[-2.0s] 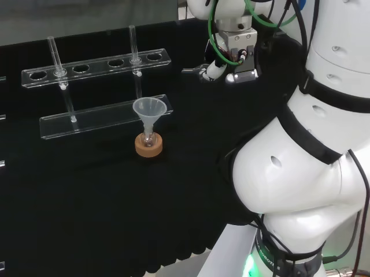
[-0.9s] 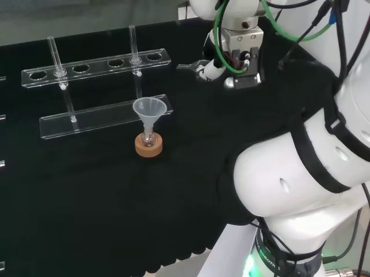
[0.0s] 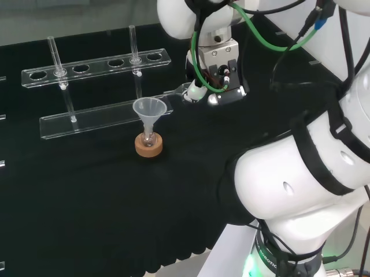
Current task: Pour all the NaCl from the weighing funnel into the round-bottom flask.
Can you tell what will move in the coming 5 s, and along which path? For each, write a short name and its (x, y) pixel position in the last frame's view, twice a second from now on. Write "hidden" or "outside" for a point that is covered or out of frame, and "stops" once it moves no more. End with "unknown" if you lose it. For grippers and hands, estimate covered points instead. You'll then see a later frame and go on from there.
clear glass weighing funnel: (183, 91) (177, 93) (175, 94) (174, 94) (173, 93) (171, 93) (170, 93) stops
robot's hand: (193, 102) (188, 104) (185, 104) (185, 102) (184, 101) (183, 101) stops

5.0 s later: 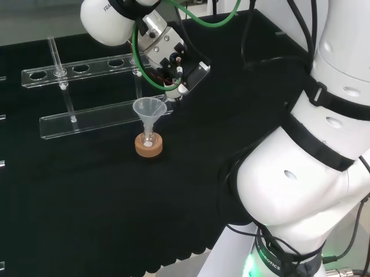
clear glass weighing funnel: (168, 94) (166, 94) (157, 85) (163, 89) (169, 92) (166, 93) hidden hidden hidden hidden hidden
robot's hand: (181, 99) (180, 98) (171, 89) (170, 80) (184, 93) (178, 92) (176, 90) (178, 89) (175, 87) (174, 85) (173, 83)

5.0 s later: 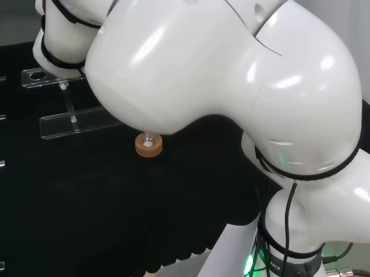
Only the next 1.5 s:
robot's hand: (173, 83) (179, 82) (184, 77) (189, 71)

